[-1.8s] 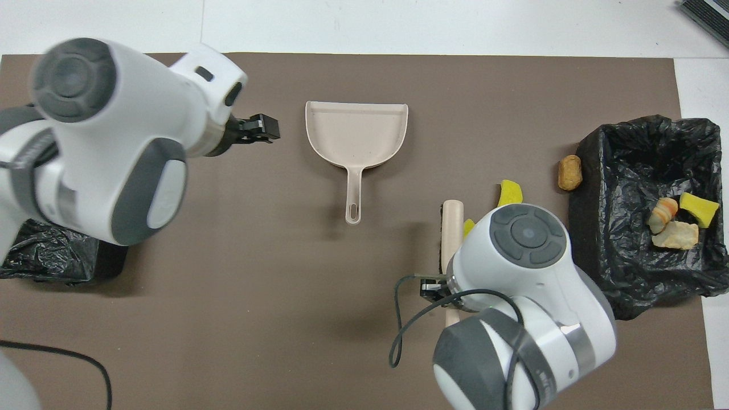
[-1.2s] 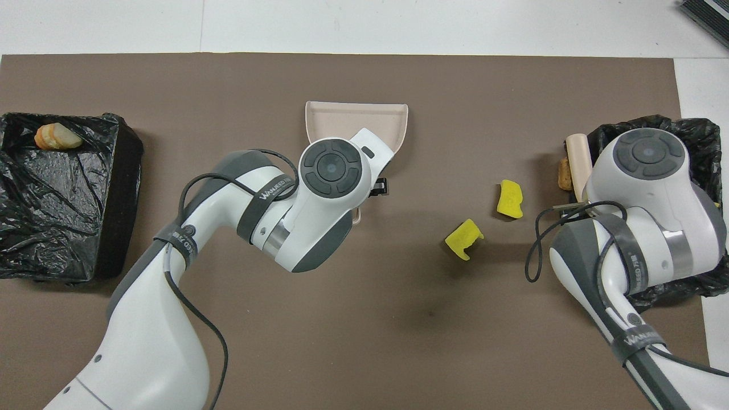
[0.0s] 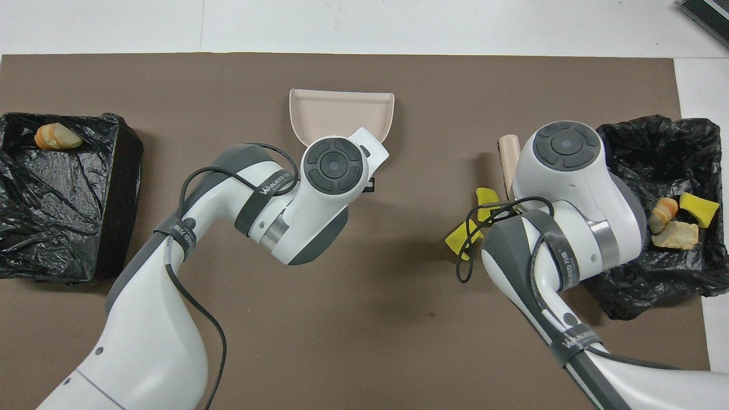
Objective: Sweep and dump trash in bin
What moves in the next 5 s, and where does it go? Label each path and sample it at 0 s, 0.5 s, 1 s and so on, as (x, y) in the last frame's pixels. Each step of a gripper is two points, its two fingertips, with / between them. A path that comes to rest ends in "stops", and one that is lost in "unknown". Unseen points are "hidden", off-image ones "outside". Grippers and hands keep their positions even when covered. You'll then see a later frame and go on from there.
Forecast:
beige dustpan: (342, 134) (313, 127) (300, 159) (309, 243) (316, 251) (316, 251) (316, 250) (317, 249) (319, 250) (315, 261) (314, 269)
beige hand brush: (517, 204) (569, 188) (573, 192) (523, 208) (478, 217) (417, 243) (380, 255) (379, 246) (401, 236) (455, 277) (471, 321)
brown nugget: hidden (538, 171) (538, 171) (500, 178) (454, 188) (390, 213) (345, 229) (329, 232) (327, 233) (327, 244) (328, 253)
yellow sponge piece: (490, 205) (490, 205) (490, 205) (484, 207) (467, 214) hidden hidden (408, 277) (426, 275) stops
yellow sponge piece: (464, 238) (464, 238) (464, 238) (463, 238) (452, 241) (409, 266) (385, 281) stops
robot's left gripper: (344, 184)/(329, 184) (285, 184)/(270, 178) (247, 240)/(236, 228) (243, 277)/(236, 263) (251, 281)/(245, 266) (252, 280)/(245, 266) (254, 281)/(247, 267) (257, 282)/(250, 268) (252, 279)/(248, 264) (246, 287)/(242, 273) (247, 297)/(243, 283)
robot's right gripper: (529, 225)/(516, 226) (580, 207)/(567, 208) (576, 214)/(564, 216) (536, 224)/(524, 225) (484, 233)/(473, 235) (430, 257)/(419, 259) (373, 283)/(362, 285) (386, 271)/(375, 272) (462, 257)/(450, 258) (481, 300)/(469, 300) (483, 351)/(471, 350)

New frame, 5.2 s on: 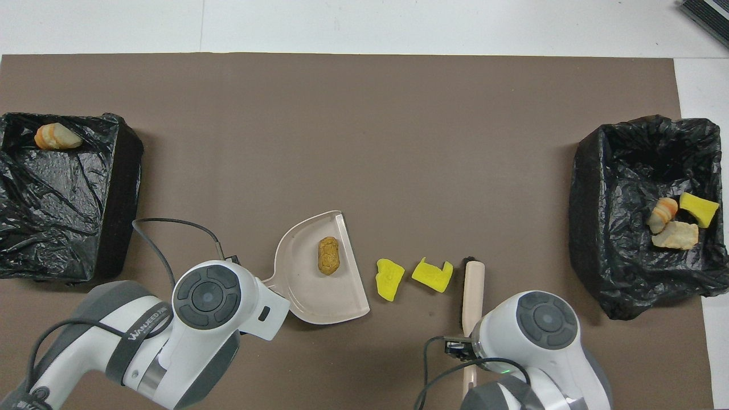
beige dustpan: (314, 270) (314, 270) (314, 270) (309, 263) (291, 238) (260, 204) (195, 182) (106, 168) (17, 193) (2, 223) (5, 228)
beige hand brush: (470, 333) (407, 312) (350, 316) (359, 305) (383, 291) (397, 283) (378, 298) (342, 326) (334, 334) stops
brown nugget: (328, 255) (328, 255) (310, 244) (302, 236) (275, 216) (236, 188) (170, 168) (81, 153) hidden hidden (11, 187)
yellow sponge piece: (432, 274) (380, 268) (320, 269) (318, 258) (303, 231) (272, 195) (210, 171) (123, 156) (19, 182) (2, 204) (19, 216)
yellow sponge piece: (390, 279) (350, 287) (313, 291) (309, 283) (297, 257) (272, 222) (213, 199) (128, 185) (15, 213) (0, 227) (5, 236)
robot's left gripper: (247, 298)/(243, 283) (247, 298)/(243, 284) (247, 298)/(243, 284) (245, 290)/(238, 277) (230, 276)/(218, 267) (175, 244)/(159, 238) (90, 232)/(73, 226) outside outside outside outside
robot's right gripper: (475, 357)/(463, 355) (413, 335)/(401, 335) (345, 342)/(333, 343) (392, 313)/(380, 315) (405, 305)/(393, 308) (405, 306)/(394, 308) (347, 350)/(335, 351) (339, 356)/(327, 356) (338, 356)/(327, 356) (344, 354)/(313, 353) (352, 339)/(306, 335)

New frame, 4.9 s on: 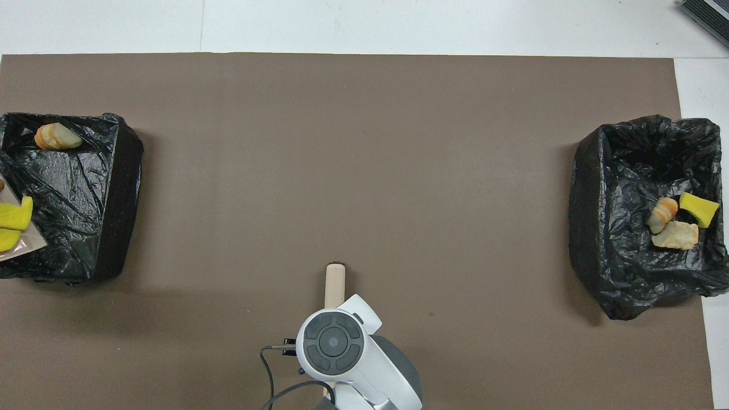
beige dustpan: (5, 228) hidden hidden (33, 178) (135, 137) (258, 158) (320, 164) (337, 165) (349, 172) (352, 178) (352, 179)
brown nugget: (0, 184) (39, 192) (64, 197) (64, 197) (64, 197) (64, 197) (64, 197) (64, 197) (64, 197) (64, 197) hidden
yellow sponge piece: (13, 214) (36, 220) (51, 224) (51, 224) (51, 224) (51, 224) (51, 224) (51, 224) (51, 224) (51, 224) hidden
yellow sponge piece: (3, 239) (10, 227) (17, 219) (21, 218) (22, 218) (22, 218) (22, 218) (22, 218) (22, 218) (22, 218) hidden
robot's left gripper: outside outside outside outside (107, 208)/(87, 202) (278, 232)/(261, 231) (335, 229)/(320, 229) (347, 227)/(332, 227) (359, 234)/(345, 234) (345, 211)/(307, 216) (242, 201)/(193, 205)
robot's right gripper: (347, 347)/(302, 345) (405, 293)/(355, 291) (472, 235)/(421, 228) (545, 198)/(494, 204) (633, 185)/(581, 190) (700, 190)/(641, 188) (687, 189)/(628, 188) stops

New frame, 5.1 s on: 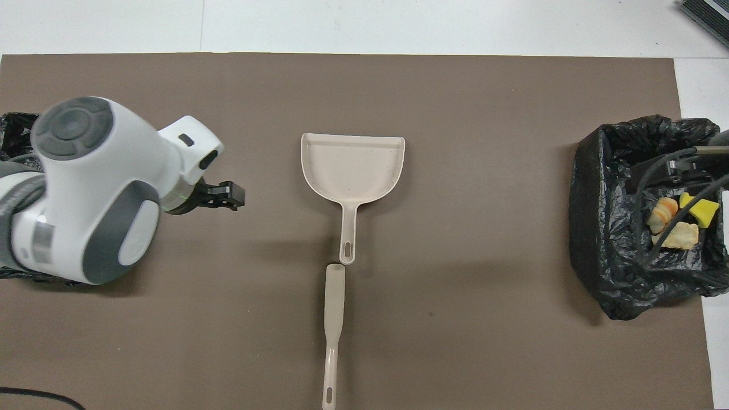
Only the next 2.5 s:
robot's left gripper: (223, 204)/(173, 206) (123, 211)/(70, 213) (58, 206)/outside (53, 224)/outside stops

